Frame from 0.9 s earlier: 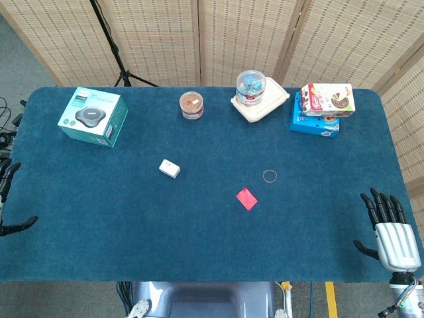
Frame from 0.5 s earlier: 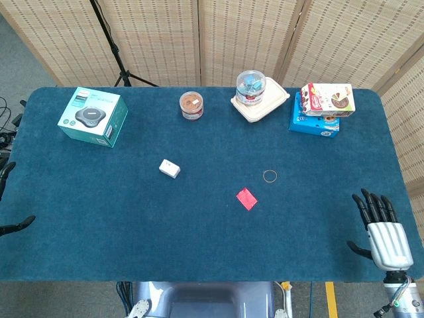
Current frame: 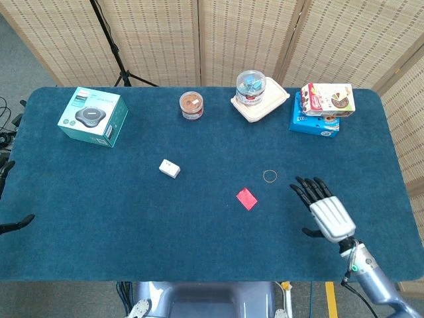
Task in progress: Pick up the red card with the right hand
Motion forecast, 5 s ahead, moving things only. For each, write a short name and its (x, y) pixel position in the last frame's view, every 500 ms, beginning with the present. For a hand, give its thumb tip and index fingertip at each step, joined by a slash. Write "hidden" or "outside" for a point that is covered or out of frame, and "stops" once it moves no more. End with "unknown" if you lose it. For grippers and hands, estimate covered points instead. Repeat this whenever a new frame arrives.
right robot hand: (303, 230)/(291, 185) (270, 217)/(249, 180) (254, 217)/(231, 182) (246, 217)/(222, 183) (244, 215)/(221, 183) (242, 213)/(221, 185) (242, 211)/(221, 185) (246, 207)/(224, 181) (250, 208)/(229, 182) (252, 211)/(230, 188) (249, 207)/(230, 182)

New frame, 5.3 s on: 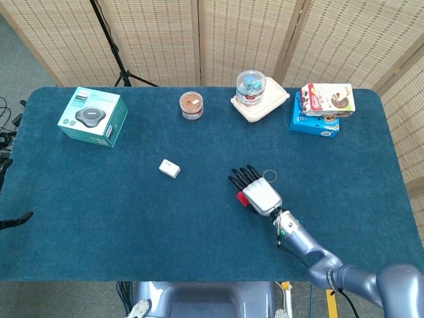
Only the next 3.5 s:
red card: (246, 197) (245, 196) (244, 196) (244, 195) (242, 184) (240, 164) (265, 154) (302, 174)
left robot hand: (32, 213)/(12, 160) (32, 213)/(11, 160) (32, 213)/(11, 160) (32, 213)/(11, 160) (32, 213)/(12, 160) (33, 214)/(13, 160) (33, 216)/(14, 163) (34, 225)/(17, 172)
right robot hand: (248, 205)/(229, 177) (248, 202)/(231, 177) (248, 200)/(238, 188) (247, 198)/(241, 191) (245, 185)/(241, 179) (245, 163)/(242, 157) (271, 151)/(269, 145) (308, 169)/(313, 140)

